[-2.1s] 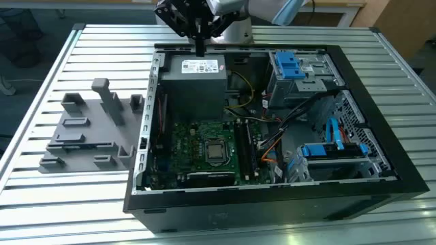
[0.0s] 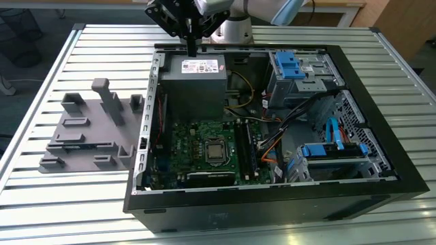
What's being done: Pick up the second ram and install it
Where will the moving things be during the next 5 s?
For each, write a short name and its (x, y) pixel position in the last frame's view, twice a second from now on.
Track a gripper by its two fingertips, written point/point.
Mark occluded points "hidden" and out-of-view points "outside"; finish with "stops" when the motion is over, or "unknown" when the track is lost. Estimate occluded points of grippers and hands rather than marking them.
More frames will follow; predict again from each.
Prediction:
gripper: (193, 57)/(192, 57) (189, 57)/(189, 57) (186, 57)/(185, 57) (180, 57)/(180, 57) (173, 58)/(173, 58) (165, 58)/(164, 58) (153, 58)/(153, 58) (141, 58)/(140, 58) (128, 59)/(127, 59) (115, 59)/(115, 59) (104, 60)/(103, 60)

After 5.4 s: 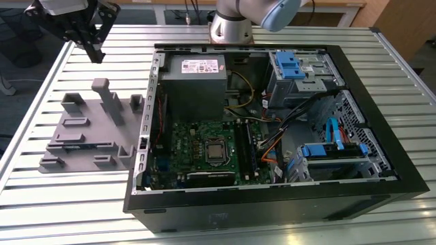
gripper: (98, 64)/(98, 64) (85, 65)/(85, 65) (72, 66)/(71, 66) stops

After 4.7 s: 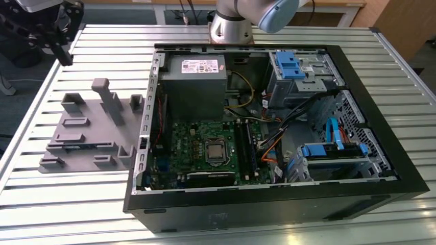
gripper: (71, 66)/(70, 66) (71, 66)/(71, 66) (71, 66)/(71, 66) (72, 66)/(71, 66) (72, 66)/(72, 66) (72, 66)/(72, 66) (73, 66)/(72, 66) (69, 66)/(68, 66) (60, 67)/(60, 67) stops

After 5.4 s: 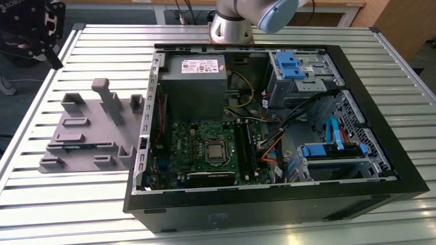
gripper: (59, 70)/(58, 70) (59, 72)/(58, 72) (58, 74)/(58, 74) (60, 76)/(60, 76) (61, 78)/(61, 78) (60, 79)/(59, 80) (55, 77)/(47, 87) (57, 79)/(49, 91) (57, 84)/(50, 97) (57, 91)/(50, 104) (58, 97)/(51, 110)

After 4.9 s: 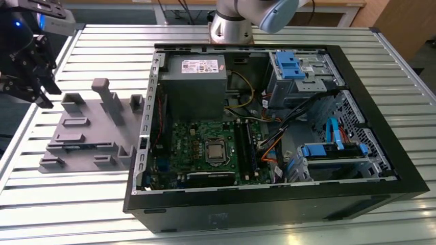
gripper: (57, 96)/(50, 109) (59, 100)/(52, 112) (61, 102)/(55, 115) (63, 105)/(57, 118) (64, 110)/(58, 123) (65, 116)/(59, 129) (67, 119)/(61, 132) (68, 122)/(64, 135) (70, 125)/(65, 138) (72, 128)/(67, 141) (74, 131)/(69, 144)

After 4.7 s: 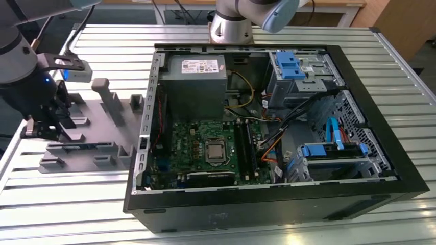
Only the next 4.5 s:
gripper: (72, 130)/(68, 142) (74, 132)/(70, 144) (77, 133)/(72, 146) (79, 135)/(74, 148) (80, 138)/(76, 150) (81, 140)/(77, 152) (81, 144)/(79, 150) stops

